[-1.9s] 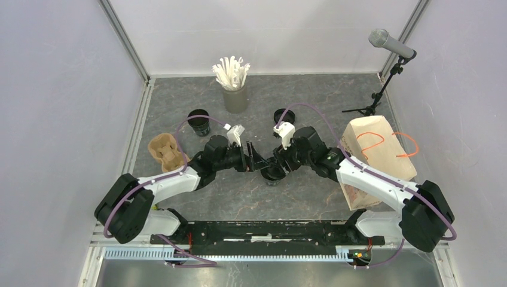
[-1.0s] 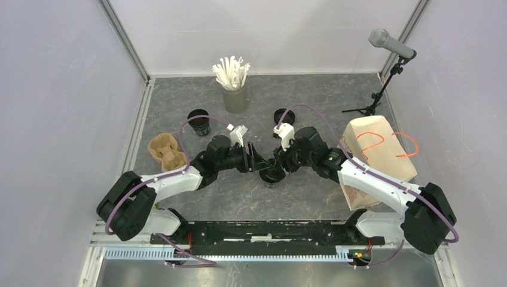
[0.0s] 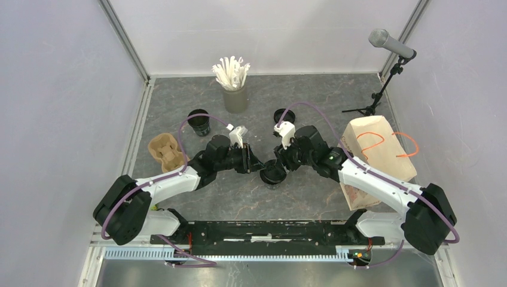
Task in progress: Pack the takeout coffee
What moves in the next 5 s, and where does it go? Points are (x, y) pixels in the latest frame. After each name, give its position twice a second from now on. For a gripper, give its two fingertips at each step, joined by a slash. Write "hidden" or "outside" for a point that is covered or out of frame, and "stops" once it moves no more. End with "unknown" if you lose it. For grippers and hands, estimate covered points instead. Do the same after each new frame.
robot's right gripper: (276, 164)/(283, 156) (276, 164)/(282, 157) (278, 163)/(280, 160) (278, 161)/(280, 159) (278, 162)/(279, 160) (278, 164)/(279, 162) (277, 165)/(279, 162) (277, 166)/(283, 159) (274, 170)/(276, 168) stops

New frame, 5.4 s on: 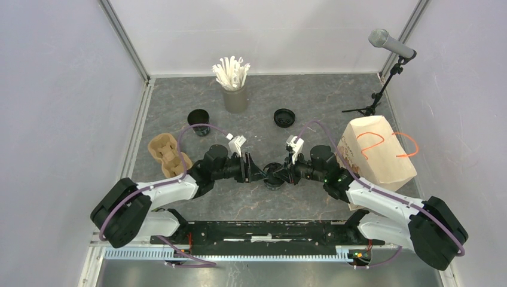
robot's left gripper: (261, 175)/(268, 176) (263, 175)/(268, 176) (264, 175)/(269, 175) (260, 174)/(270, 174) (265, 170)/(271, 170) (268, 167)/(273, 169) (268, 166)/(274, 168) (270, 166)/(274, 168) (267, 165)/(276, 167) (247, 136)/(264, 141) (210, 157)/(229, 165)
robot's right gripper: (275, 173)/(276, 172) (275, 174)/(276, 173) (274, 174)/(275, 172) (273, 173)/(274, 171) (277, 172)/(281, 168) (283, 166)/(288, 162) (286, 165)/(289, 163) (286, 167)/(288, 165) (284, 168)/(291, 162) (277, 172)/(292, 155) (275, 177)/(289, 160)

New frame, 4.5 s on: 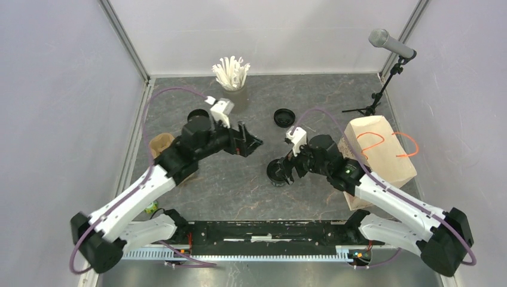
black coffee cup with lid: (278, 172) (278, 172) (277, 171) (276, 170) (280, 164) (292, 148) (302, 136) (307, 133) stops
robot's left gripper: (244, 135)/(262, 141) (209, 157)/(229, 166) (208, 160)/(227, 169) (206, 160)/(226, 168) (205, 159)/(225, 167) (203, 158)/(224, 166) (203, 159)/(224, 166) (203, 159)/(224, 167) (198, 158)/(220, 163) (188, 132)/(201, 130) (187, 120)/(192, 118)
robot's right gripper: (277, 172)/(291, 156) (275, 177)/(289, 160) (273, 175)/(286, 160) (272, 174)/(285, 161) (275, 172)/(288, 159) (287, 152)/(303, 142) (298, 135)/(315, 128) (301, 132)/(320, 125) (299, 126)/(320, 119) (292, 135)/(310, 123) (289, 140)/(306, 127)

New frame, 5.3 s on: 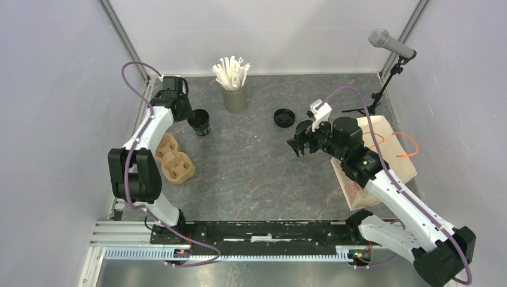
open black cup: (199, 121) (201, 121) (202, 121) (202, 121) (202, 121) (205, 121) (208, 122) (210, 124) (208, 121) (207, 116) (226, 143)
open black cup: (200, 123) (201, 122) (202, 122) (202, 122) (202, 122) (205, 122) (208, 124) stops
robot's left gripper: (185, 117)/(190, 116) (187, 119)/(190, 118) (190, 118)/(190, 118) (189, 117)/(191, 117) (190, 119)/(191, 119) (193, 117)/(193, 117) (196, 120)/(196, 120) (198, 119)/(198, 119) (197, 118)/(197, 118) (191, 107)/(191, 107) (219, 139)/(219, 139)

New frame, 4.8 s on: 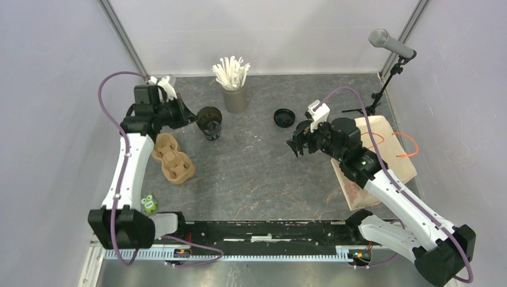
open black cup: (209, 120) (247, 170) (253, 175) (258, 179) stops
robot's left gripper: (198, 119)/(198, 119) (236, 164)/(236, 164) (244, 175)/(244, 175) (235, 164)/(252, 168) (209, 162)/(226, 174) (215, 167)/(231, 180) stops
robot's right gripper: (287, 141)/(305, 127) (288, 140)/(306, 127) (284, 139)/(298, 130) (280, 130)/(288, 124) (273, 119)/(276, 117) (277, 118)/(280, 116) (277, 119)/(279, 117) (274, 118)/(277, 116) (273, 118)/(276, 116) (273, 118)/(276, 116) (273, 119)/(273, 119)

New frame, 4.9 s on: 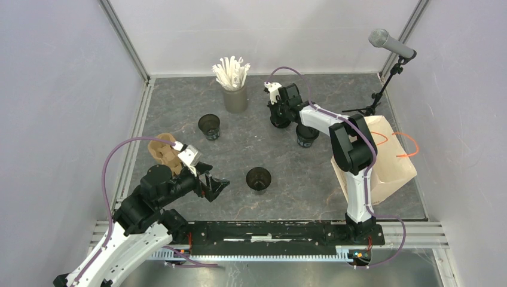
black plastic lid: (280, 119) (280, 119) (279, 119) (278, 119) (277, 119) (276, 119) (274, 118) (273, 118) stops
robot's right gripper: (273, 119)/(273, 119) (272, 115)/(274, 113) (270, 119)/(273, 117) (271, 121)/(273, 119) (269, 121)/(271, 120) (267, 119)/(268, 119) (267, 119)/(267, 119) (265, 118)/(265, 118) stops

